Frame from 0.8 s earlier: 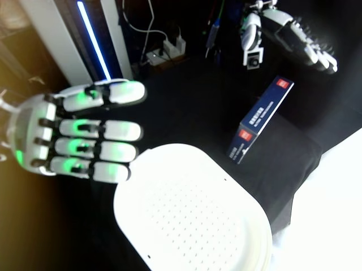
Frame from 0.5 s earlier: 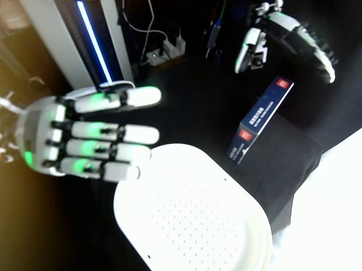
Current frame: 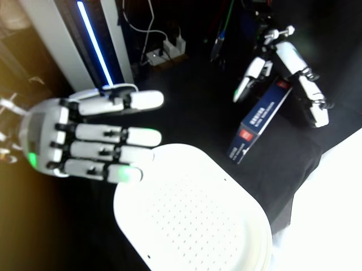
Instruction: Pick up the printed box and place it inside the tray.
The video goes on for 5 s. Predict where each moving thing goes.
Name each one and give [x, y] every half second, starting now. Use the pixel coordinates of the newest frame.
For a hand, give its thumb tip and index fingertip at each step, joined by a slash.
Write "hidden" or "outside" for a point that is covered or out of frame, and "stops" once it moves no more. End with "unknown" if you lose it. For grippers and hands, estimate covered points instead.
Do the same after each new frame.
blue and white printed box: [261, 120] [259, 121] [248, 113] [246, 88] [225, 91] [204, 93] [193, 97] [197, 102] [190, 123] [186, 144] [192, 167]
left robot hand: [136, 91]/[163, 99] [139, 91]/[166, 100] [140, 93]/[166, 100] [139, 96]/[163, 100] [143, 97]/[187, 108] [148, 99]/[210, 116] [156, 102]/[219, 121] [171, 108]/[206, 120] [156, 124]/[187, 143] [147, 140]/[175, 167] [155, 152]/[187, 183]
right robot hand: [235, 100]/[322, 125] [250, 110]/[271, 123] [239, 100]/[258, 116] [240, 48]/[268, 63] [225, 47]/[242, 69] [209, 46]/[217, 75] [195, 45]/[212, 78] [186, 43]/[239, 75] [185, 39]/[250, 57] [185, 37]/[260, 45] [187, 44]/[265, 54]

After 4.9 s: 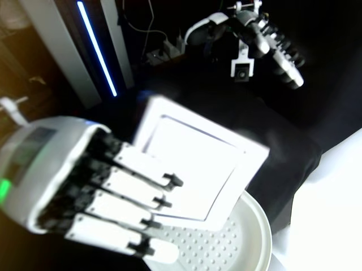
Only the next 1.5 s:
blue and white printed box: [194, 164] [184, 177] [173, 189] [165, 199]
left robot hand: [154, 154]/[183, 185] [160, 148]/[200, 177] [166, 141]/[217, 168] [171, 137]/[231, 162]
right robot hand: [187, 43]/[265, 53] [187, 46]/[264, 57] [188, 49]/[264, 61] [189, 51]/[264, 64]

